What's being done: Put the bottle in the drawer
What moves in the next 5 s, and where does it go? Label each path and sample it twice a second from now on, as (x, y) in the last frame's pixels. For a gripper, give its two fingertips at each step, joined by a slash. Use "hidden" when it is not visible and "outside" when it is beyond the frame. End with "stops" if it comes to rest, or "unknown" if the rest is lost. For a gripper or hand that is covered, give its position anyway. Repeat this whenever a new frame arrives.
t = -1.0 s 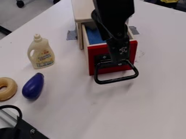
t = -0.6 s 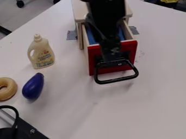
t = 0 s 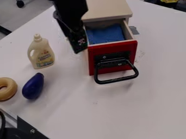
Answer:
cream detergent bottle: (41, 53) (41, 53) (41, 53) (41, 53) (41, 53) (41, 53) (41, 53) (41, 52) (44, 34) (55, 17) (90, 14)
black robot gripper: (81, 51)/(80, 35) (59, 37)/(58, 24) (43, 32)/(43, 20) (39, 39)/(39, 26) (40, 46)/(41, 33) (41, 52)/(42, 39) (40, 49)/(40, 40) (39, 47)/(40, 41) (40, 25)/(40, 20) (49, 5)/(49, 0) (85, 1)/(84, 0)

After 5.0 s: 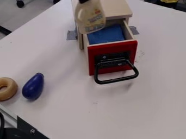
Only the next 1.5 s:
cream detergent bottle: (90, 14) (111, 15) (109, 16) (107, 18)
black robot gripper: (85, 1)/(84, 0) (107, 2)/(105, 0) (107, 4)/(105, 1) (106, 7)/(105, 2)

